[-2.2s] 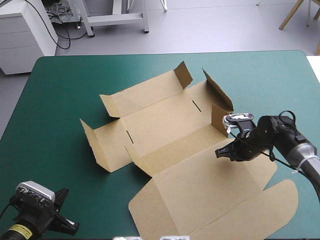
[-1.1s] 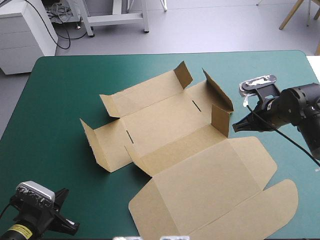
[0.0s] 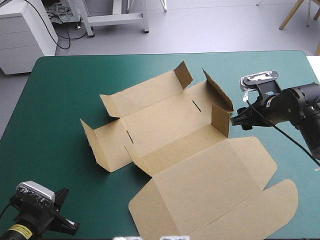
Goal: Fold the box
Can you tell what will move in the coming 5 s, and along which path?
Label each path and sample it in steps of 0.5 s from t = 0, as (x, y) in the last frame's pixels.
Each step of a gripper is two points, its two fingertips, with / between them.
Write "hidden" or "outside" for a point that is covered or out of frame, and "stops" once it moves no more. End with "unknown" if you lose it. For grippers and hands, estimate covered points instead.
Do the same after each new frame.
brown cardboard box: (190, 161) (190, 161) (190, 161) (190, 161) (190, 161) (190, 161) (182, 156) (178, 163) (177, 173) (179, 173) (179, 173)
right gripper: (244, 128)/(258, 122) (232, 123)/(245, 117) (219, 118)/(232, 113) (215, 120)/(227, 115) (213, 126)/(225, 120) (217, 128)/(223, 124) (196, 114)/(198, 111) (183, 116)/(184, 114) (175, 125)/(175, 122) (183, 128)/(183, 115) (214, 115)/(219, 101)

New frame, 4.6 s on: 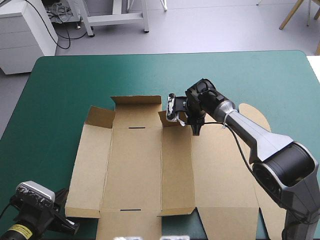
left gripper: (65, 189)/(69, 190) (65, 189)/(69, 190) (65, 189)/(69, 190) (65, 189)/(69, 190) (65, 189)/(69, 190) (67, 183)/(70, 184) (70, 167)/(73, 168) (74, 150)/(77, 152) (56, 144)/(59, 146) (51, 148)/(53, 150) (52, 154)/(60, 154)
right gripper: (189, 127)/(189, 111) (223, 113)/(230, 99) (282, 115)/(298, 108) (277, 141)/(295, 137) (272, 168)/(293, 166) (269, 185)/(291, 183) stops

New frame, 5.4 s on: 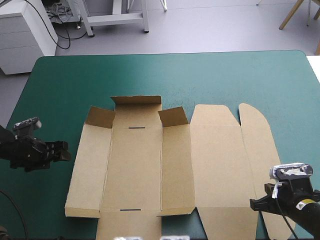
brown cardboard box: (179, 173) (179, 173) (180, 173) (180, 173) (181, 173) (181, 173) (182, 172) (179, 169) (174, 162) (183, 162) (190, 165)
left gripper: (55, 160)/(70, 157) (70, 176)/(83, 172) (82, 189)/(94, 183) (84, 187)/(96, 181) (87, 188)/(97, 183) (91, 190)/(99, 186) (93, 187)/(97, 186) (99, 166)/(101, 166) (116, 117)/(118, 119) (150, 102)/(150, 104) (164, 100)/(164, 102)

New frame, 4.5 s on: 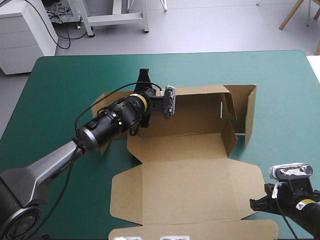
brown cardboard box: (183, 163) (190, 165) (194, 167) (195, 167) (195, 167) (195, 167) (195, 167) (195, 167) (193, 168) (191, 168) (190, 168)
left gripper: (150, 102)/(150, 104) (164, 100)/(164, 102) (170, 102)/(170, 104) (171, 106)/(171, 107) stops
right gripper: (266, 185)/(288, 182) (266, 185)/(288, 182) (265, 186)/(287, 183) (263, 186)/(285, 183) (260, 184)/(282, 184) (277, 142)/(299, 143) (274, 117)/(294, 119) (265, 104)/(283, 106) (261, 118)/(281, 121) (255, 137)/(274, 138) (252, 149)/(268, 145)

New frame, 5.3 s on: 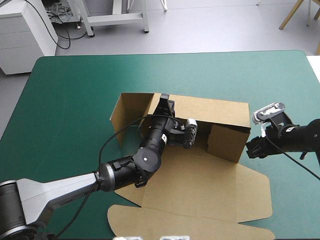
brown cardboard box: (190, 167) (190, 167) (190, 167) (191, 168) (193, 167) (194, 166) (197, 164) (198, 161) (193, 159) (187, 164) (191, 168)
left gripper: (170, 105)/(170, 107) (171, 105)/(171, 107) (171, 105)/(171, 107) (171, 105)/(171, 107) (172, 105)/(172, 107) (174, 102)/(174, 109) (177, 95)/(174, 117) (173, 86)/(170, 109) (142, 65)/(146, 89) (67, 54)/(87, 72) (30, 81)/(55, 86)
right gripper: (249, 156)/(262, 148) (236, 143)/(251, 137) (231, 147)/(245, 140) (238, 139)/(248, 136) (241, 136)/(245, 134) (245, 133)/(248, 131) (248, 133)/(251, 132) (251, 133)/(254, 132) (251, 131)/(254, 130) (238, 127)/(241, 126) (224, 120)/(229, 119)

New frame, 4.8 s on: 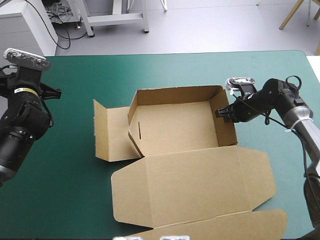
brown cardboard box: (191, 167) (191, 168) (191, 169) (192, 170) (194, 171) (196, 167) (209, 151) (204, 149) (199, 148) (193, 147) (179, 154)
left gripper: (26, 74)/(51, 80) (38, 94)/(61, 98) (50, 114)/(71, 116) (55, 123)/(74, 124) (55, 124)/(74, 125) (57, 124)/(76, 124) (67, 122)/(84, 120) (79, 123)/(95, 121) (92, 125)/(106, 121) (103, 126)/(116, 122) (107, 125)/(118, 119)
right gripper: (225, 121)/(228, 120) (223, 117)/(230, 116) (222, 114)/(232, 112) (220, 116)/(231, 113) (218, 121)/(227, 118) (223, 117)/(229, 115) (248, 100)/(252, 99) (247, 99)/(251, 99) (246, 98)/(250, 98) (242, 98)/(245, 98) (218, 105)/(221, 104)

